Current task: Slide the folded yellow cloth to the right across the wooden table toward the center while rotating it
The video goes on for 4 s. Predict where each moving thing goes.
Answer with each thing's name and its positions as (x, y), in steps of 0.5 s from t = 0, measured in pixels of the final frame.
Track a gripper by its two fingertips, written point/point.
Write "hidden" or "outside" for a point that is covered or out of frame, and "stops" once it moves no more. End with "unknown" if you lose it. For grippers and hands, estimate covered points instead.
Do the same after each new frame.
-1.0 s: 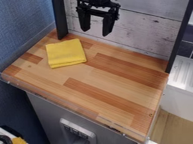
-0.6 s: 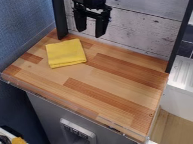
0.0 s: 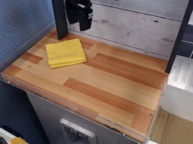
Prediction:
folded yellow cloth: (66, 53) (66, 53) (66, 53) (66, 53) (67, 55) (71, 58) (74, 62) (80, 65) (84, 67)
black robot gripper: (73, 23)/(84, 30) (69, 19)/(76, 25) (66, 26)/(71, 31) (68, 39)/(72, 44) (71, 49)/(74, 54) (75, 53)/(77, 57) (78, 58)/(81, 60) (83, 61)/(86, 63) (86, 63)/(89, 64)

